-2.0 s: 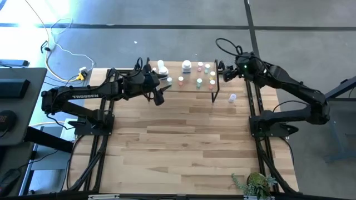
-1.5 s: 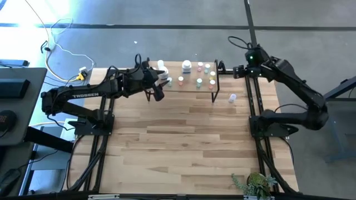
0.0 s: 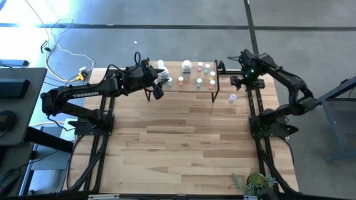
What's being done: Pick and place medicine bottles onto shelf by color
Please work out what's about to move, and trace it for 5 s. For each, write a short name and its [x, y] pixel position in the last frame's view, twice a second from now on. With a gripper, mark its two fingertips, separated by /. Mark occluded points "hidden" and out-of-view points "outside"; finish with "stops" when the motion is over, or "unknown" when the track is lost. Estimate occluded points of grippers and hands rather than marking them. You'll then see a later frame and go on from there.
small lavender bottle with white cap: [233, 98] [233, 98] [233, 98] [234, 98] [235, 98] [236, 91] [232, 78] [231, 62] [222, 60] [213, 58] [206, 65]
robot's right gripper: [237, 90]/[245, 91] [231, 95]/[239, 97] [231, 97]/[238, 99] [232, 97]/[236, 98] [233, 98]/[237, 99] [234, 90]/[237, 92] [232, 77]/[234, 79] [236, 60]/[237, 61] [229, 53]/[232, 54] [215, 54]/[218, 54] [205, 66]/[209, 65]

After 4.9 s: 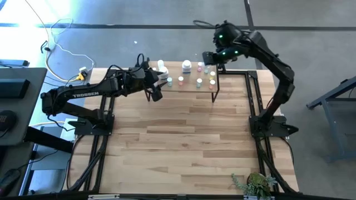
small lavender bottle with white cap: [206, 64] [204, 67] [197, 62] [199, 66] [201, 70] [201, 74] stops
robot's right gripper: [207, 63]/[211, 63] [200, 69]/[204, 68] [197, 61]/[201, 60] [198, 69]/[202, 68] [200, 73]/[204, 71] [201, 75]/[205, 74] [201, 75]/[205, 74] [199, 76]/[203, 76] [199, 76]/[203, 75] [198, 73]/[205, 73] [196, 69]/[204, 67]

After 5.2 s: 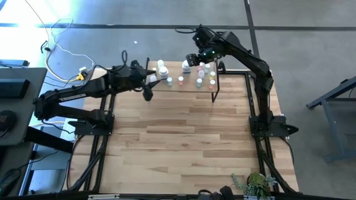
robot's left gripper: [157, 72]/[161, 80] [144, 83]/[147, 91] [142, 95]/[144, 102] [142, 99]/[144, 106] stops
robot's right gripper: [193, 64]/[200, 63] [183, 66]/[188, 60] [179, 60]/[184, 55] [187, 49]/[192, 43] [215, 56]/[220, 49] [224, 79]/[228, 73] [224, 97]/[225, 91] [222, 109]/[222, 103] [223, 114]/[222, 108] stops

